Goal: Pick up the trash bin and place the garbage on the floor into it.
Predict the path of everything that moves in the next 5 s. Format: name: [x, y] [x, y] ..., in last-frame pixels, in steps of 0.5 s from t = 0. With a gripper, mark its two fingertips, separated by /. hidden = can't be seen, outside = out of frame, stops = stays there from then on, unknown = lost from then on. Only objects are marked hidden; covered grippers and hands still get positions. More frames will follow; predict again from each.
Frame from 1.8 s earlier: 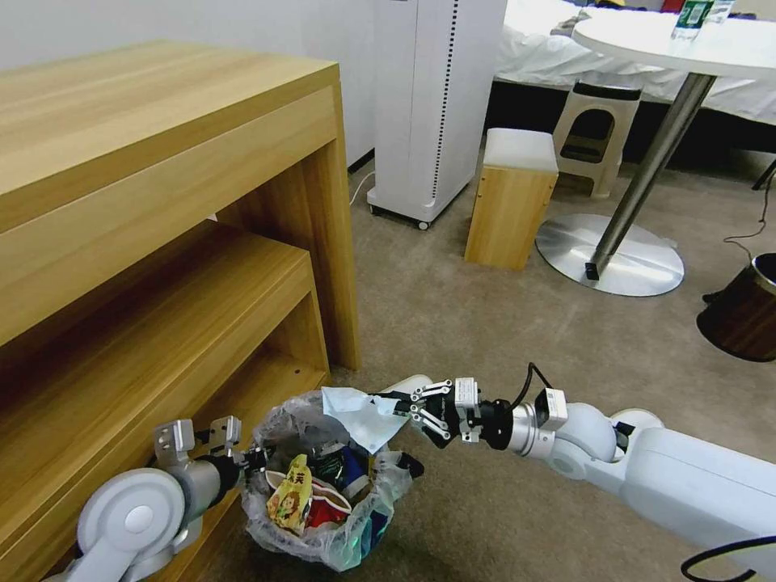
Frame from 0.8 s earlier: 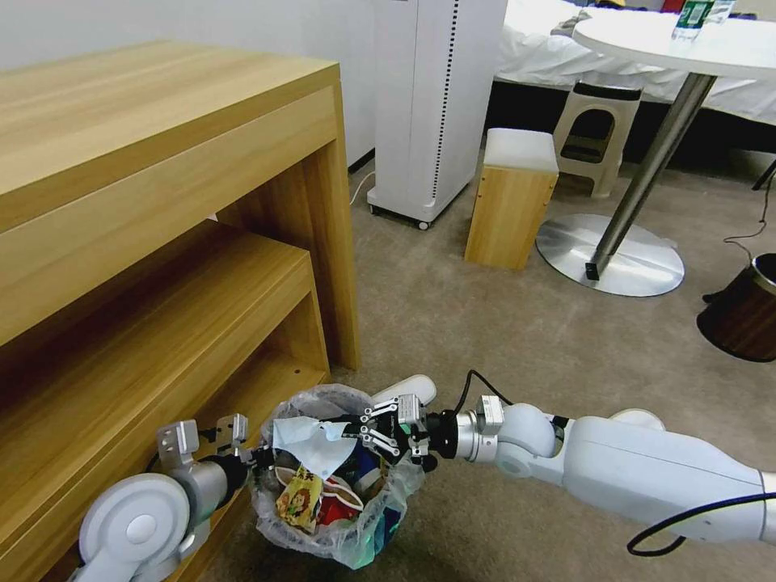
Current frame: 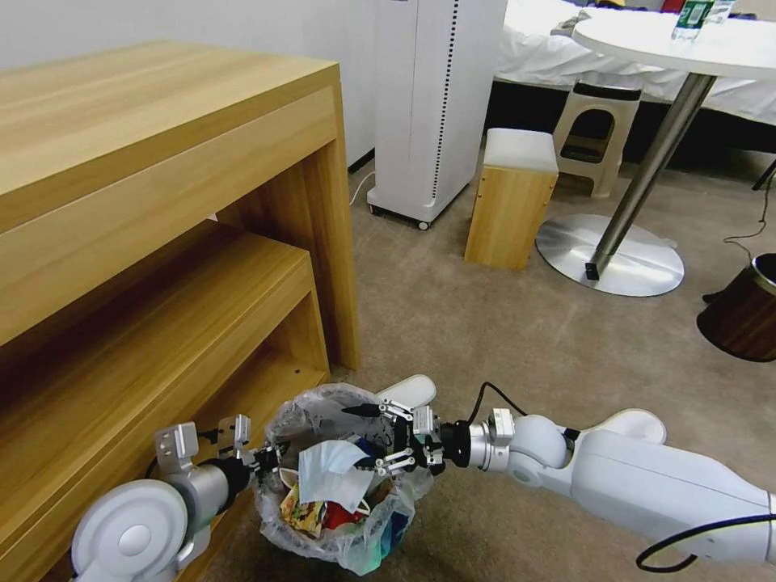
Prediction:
trash bin with plastic liner: [343, 479] [341, 486] [343, 487] [347, 481] [350, 482] [347, 483] [349, 482] [349, 476] [342, 477] [331, 474] [322, 468]
light blue face mask: [335, 473] [353, 453] [359, 454] [356, 463] [360, 469] [363, 472] [366, 474] [367, 471] [360, 474] [348, 470] [339, 464]
robot's left gripper: [289, 448]/[290, 448] [287, 458]/[288, 458] [289, 458]/[289, 458] [294, 451]/[294, 451] [296, 452]/[297, 452] [295, 452]/[295, 452] [300, 457]/[301, 457] [296, 450]/[296, 449] [289, 451]/[290, 451] [274, 446]/[274, 446] [264, 441]/[264, 441]
robot's right gripper: [348, 413]/[342, 461] [375, 386]/[363, 446] [379, 385]/[367, 446] [370, 403]/[361, 467] [379, 403]/[372, 466] [390, 402]/[384, 465] [400, 396]/[394, 459] [423, 393]/[417, 454] [467, 349]/[452, 401] [512, 302]/[473, 333] [576, 327]/[527, 343]

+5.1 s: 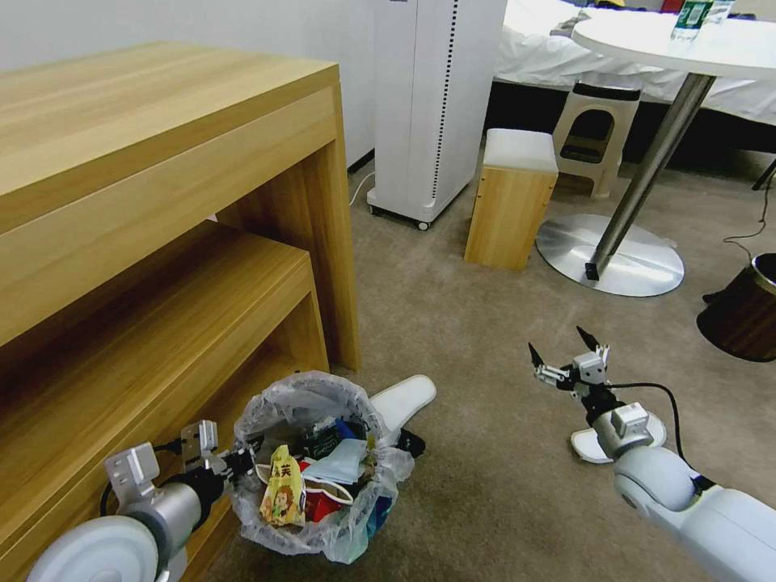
trash bin with plastic liner: [320, 467] [315, 484] [312, 484] [316, 472] [318, 467] [319, 463] [322, 460] [325, 457] [330, 456] stops
light blue face mask: [337, 463] [332, 481] [330, 480] [335, 468] [335, 464] [336, 459] [338, 456] [341, 453] [346, 451] [348, 447] [348, 445]
robot's left gripper: [263, 443]/[263, 443] [256, 460]/[257, 460] [253, 459]/[253, 459] [261, 446]/[261, 446] [262, 439]/[263, 439] [264, 440]/[264, 440] [265, 437]/[265, 437] [266, 436]/[267, 436] [273, 434]/[273, 434] stops
robot's right gripper: [577, 331]/[529, 348] [540, 332]/[496, 354] [531, 329]/[490, 356] [521, 338]/[489, 374] [499, 343]/[478, 383] [489, 345]/[470, 383] [474, 363]/[459, 400] [445, 383]/[432, 418] [435, 386]/[421, 420] [434, 389]/[419, 421] [437, 378]/[422, 408]

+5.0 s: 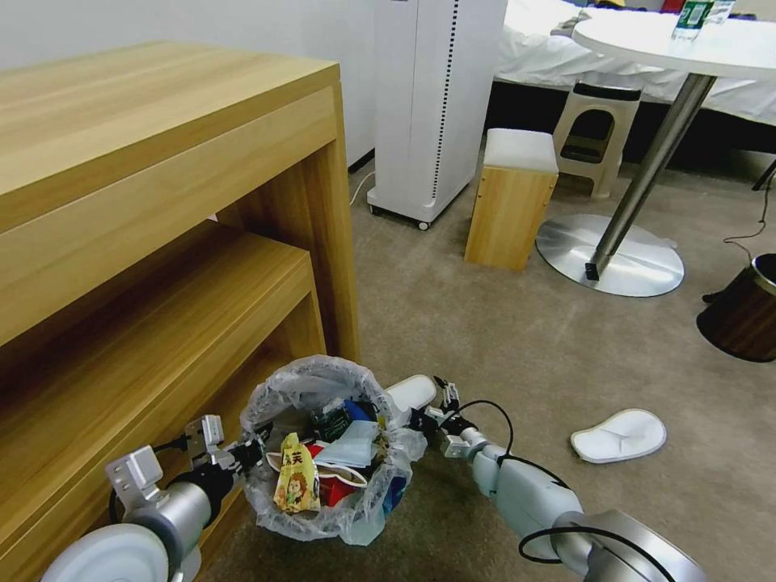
trash bin with plastic liner: [331, 450] [333, 449] [338, 447] [338, 447] [330, 453] [322, 463] [312, 475] [309, 481] [308, 485] [312, 480] [308, 473]
light blue face mask: [348, 445] [350, 445] [356, 442] [356, 443] [347, 449] [337, 459] [327, 473] [324, 479] [323, 484] [327, 478] [323, 472]
white slipper: [395, 409] [394, 400] [393, 399] [392, 398] [388, 397] [409, 386] [447, 370] [441, 332] [424, 289] [387, 300] [348, 334]
robot's left gripper: [273, 429]/[273, 429] [274, 429]/[274, 429] [280, 425]/[280, 425] [281, 427]/[281, 427] [274, 432]/[274, 432] [264, 440]/[264, 440] [257, 453]/[257, 453] [251, 465]/[251, 465] [254, 461]/[255, 461] [258, 453]/[258, 453] [254, 447]/[254, 447]
robot's right gripper: [437, 378]/[422, 408] [430, 366]/[415, 395] [427, 371]/[416, 393] [418, 385]/[416, 389] [417, 389]/[417, 389] [440, 381]/[440, 382] [480, 364]/[480, 364] [488, 312]/[488, 312] [464, 276]/[464, 277] [430, 284]/[430, 284] [396, 312]/[396, 313]

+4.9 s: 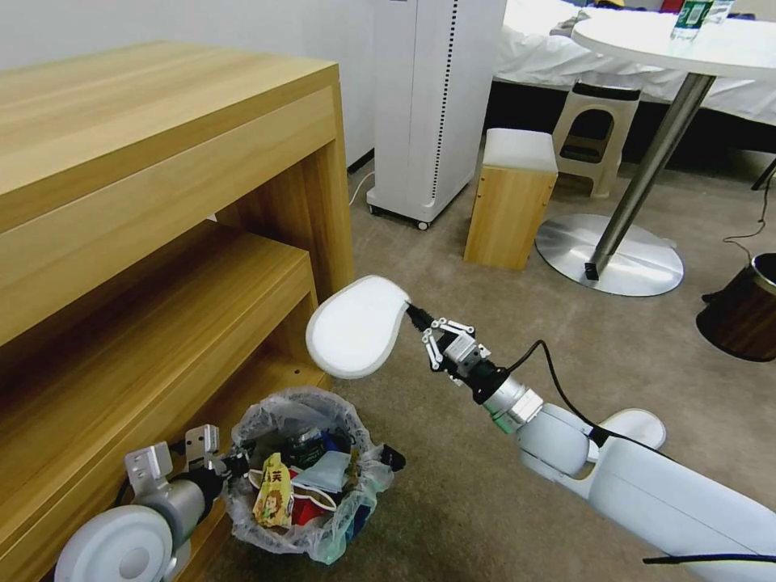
trash bin with plastic liner: [309, 474] [302, 468] [299, 461] [296, 454] [295, 450] [306, 458] [319, 469] [320, 464] stops
light blue face mask: [324, 473] [319, 468] hidden hidden hidden [336, 458] [341, 464] hidden hidden [343, 460] [346, 460]
white slipper: [356, 326] [313, 365] [297, 392] [280, 420] [281, 433] [291, 432] [295, 432] [298, 450] [312, 468] [316, 490] [314, 503]
robot's left gripper: [255, 448]/[255, 448] [251, 444]/[251, 444] [252, 438]/[252, 438] [249, 430]/[249, 429] [244, 429]/[244, 429] [250, 437]/[250, 437] [270, 445]/[270, 445] [273, 442]/[273, 442] stops
robot's right gripper: [403, 307]/[403, 307] [358, 339]/[358, 339] [324, 367]/[324, 367] [313, 393]/[313, 394] [325, 396]/[325, 396] [333, 394]/[333, 394] [338, 387]/[338, 388] [338, 402]/[338, 402] [350, 428]/[350, 429] [360, 439]/[359, 442] [371, 424]/[353, 462]

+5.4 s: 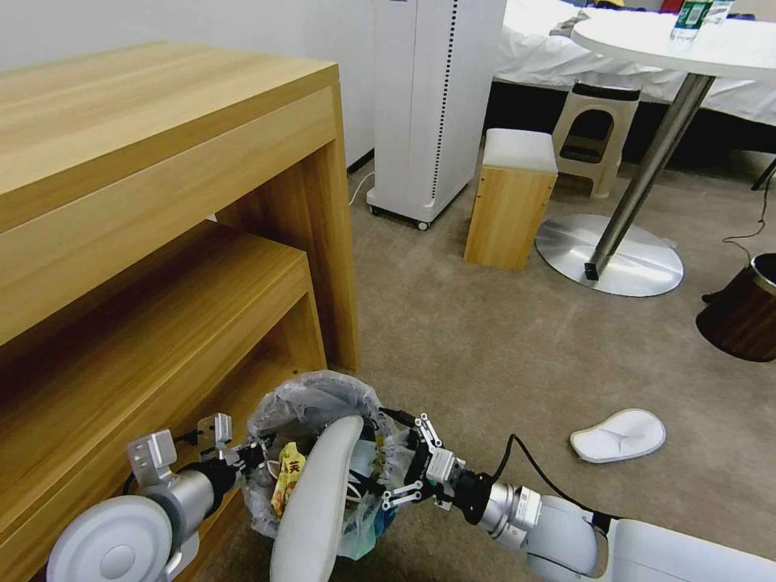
white slipper: [316, 507] [327, 515] [337, 523] [333, 519] [329, 515] [328, 511] [327, 509] [328, 512] stops
robot's left gripper: [275, 439]/[275, 439] [278, 445]/[278, 445] [285, 455]/[286, 455] [282, 451]/[282, 451] [279, 449]/[279, 449] [274, 442]/[274, 442] [275, 443]/[275, 443] [275, 445]/[275, 445] stops
robot's right gripper: [382, 412]/[352, 474] [391, 403]/[360, 463] [408, 391]/[377, 447] [438, 346]/[400, 389] [486, 324]/[440, 353] [543, 292]/[490, 314] [612, 297]/[556, 311] [600, 301]/[544, 315] [594, 307]/[539, 322] [588, 309]/[533, 325] [581, 308]/[527, 326]

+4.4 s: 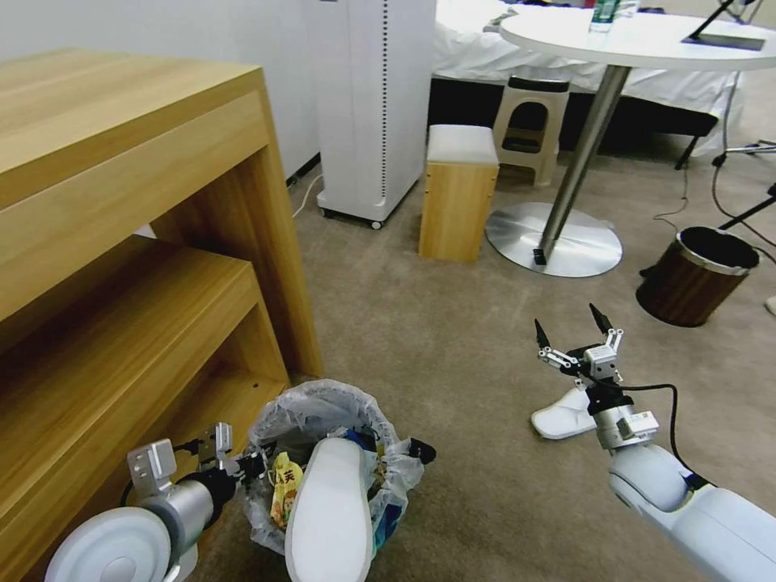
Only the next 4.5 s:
trash bin with plastic liner: [330, 472] [329, 472] [329, 473] [329, 472] [321, 471] [313, 470] [306, 469] stops
light blue face mask: [354, 469] [353, 470] [353, 470] [353, 469] [346, 468] [338, 467] [331, 466] stops
white slipper: [330, 515] [330, 516] [330, 516] [331, 515] [324, 515] [315, 514] [308, 513] stops
robot's left gripper: [276, 449]/[276, 449] [276, 449]/[276, 449] [277, 449]/[277, 449] [276, 449]/[277, 448] [276, 448]/[276, 448] [274, 449]/[274, 448] [250, 448]/[251, 448] stops
robot's right gripper: [590, 308]/[535, 323] [583, 310]/[529, 327] [566, 307]/[515, 332] [567, 311]/[516, 334] [570, 313]/[518, 335] [572, 316]/[519, 336] [580, 315]/[527, 335] [576, 319]/[523, 339] [570, 319]/[517, 340] [555, 320]/[504, 344]

